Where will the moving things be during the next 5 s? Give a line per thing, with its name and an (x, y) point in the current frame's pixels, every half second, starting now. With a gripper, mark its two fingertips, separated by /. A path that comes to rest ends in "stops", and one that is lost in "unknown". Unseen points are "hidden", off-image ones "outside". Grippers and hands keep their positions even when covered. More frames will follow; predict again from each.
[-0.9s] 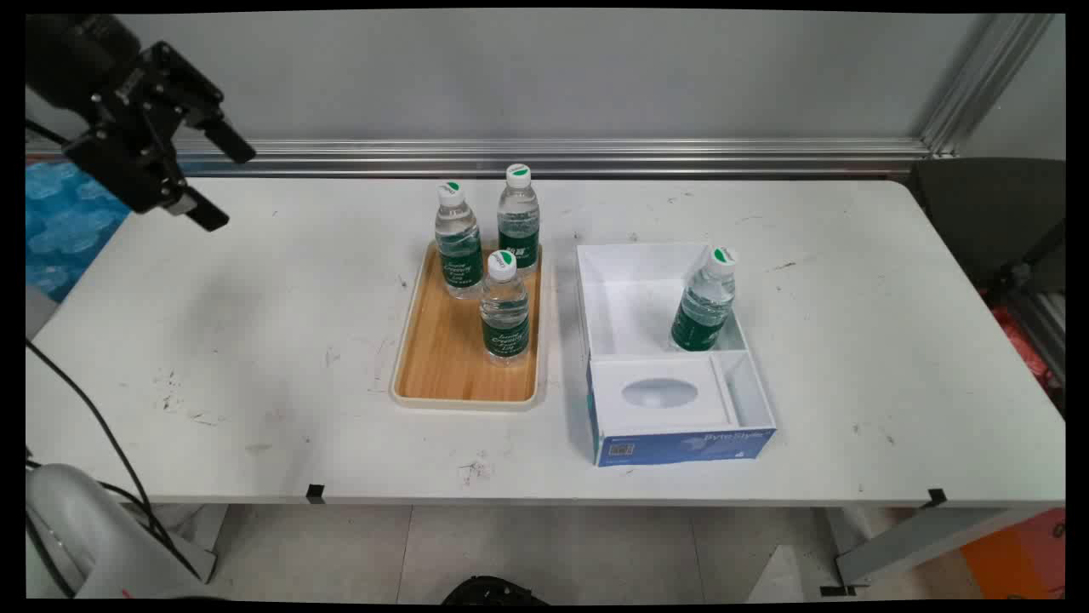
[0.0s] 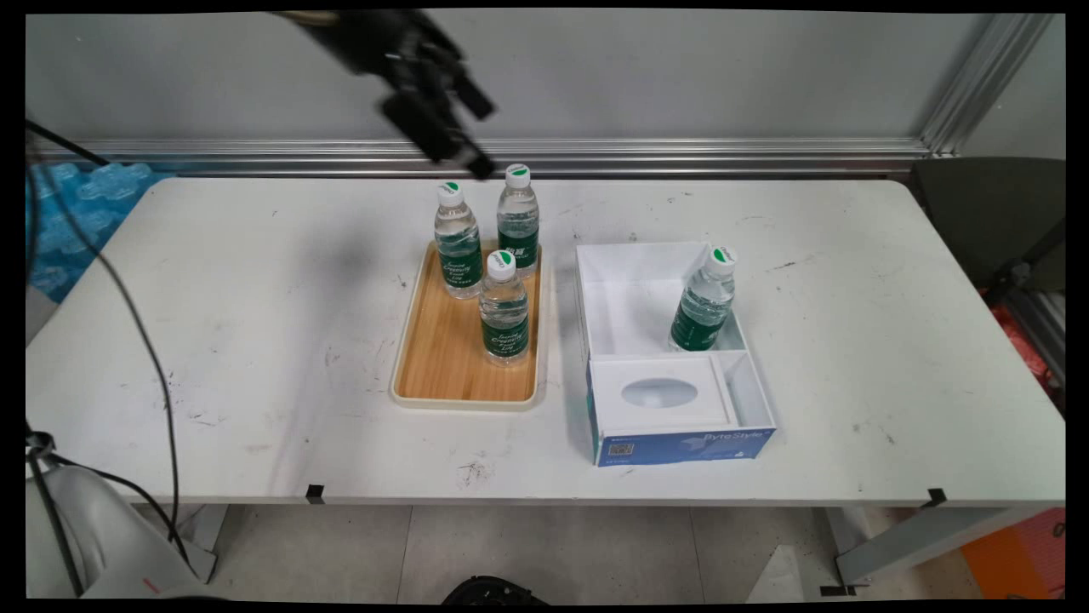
water bottle with green label: (704, 303) (704, 303) (704, 303) (704, 303) (705, 302) (706, 300) (715, 269) (719, 194) (664, 121) (561, 94) (457, 121)
black robot gripper: (487, 174)/(488, 112) (570, 217)/(568, 163) (652, 260)/(648, 215) (711, 297)/(705, 257) (721, 312)/(714, 273) (728, 312)/(721, 279) (738, 278)/(730, 243) (748, 201)/(738, 169) (696, 116)/(688, 78) (590, 83)/(586, 40) (482, 120)/(481, 76)

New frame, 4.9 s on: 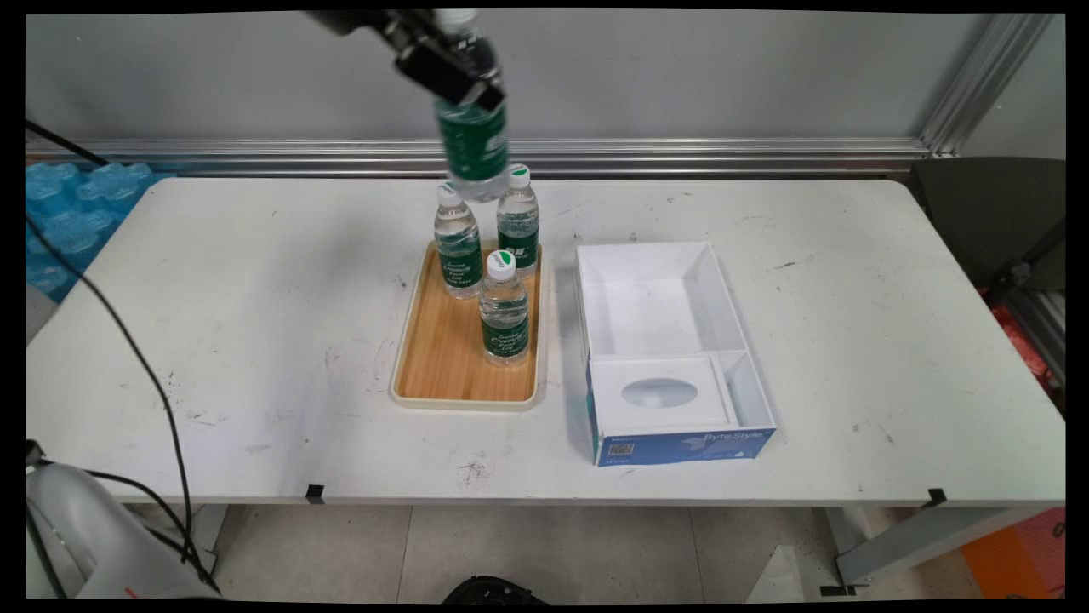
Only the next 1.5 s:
water bottle with green label: (470, 104) (422, 169) (410, 225) (422, 268)
black robot gripper: (495, 100)/(493, 56) (444, 173)/(448, 130) (428, 234)/(435, 194) (436, 278)/(443, 240)

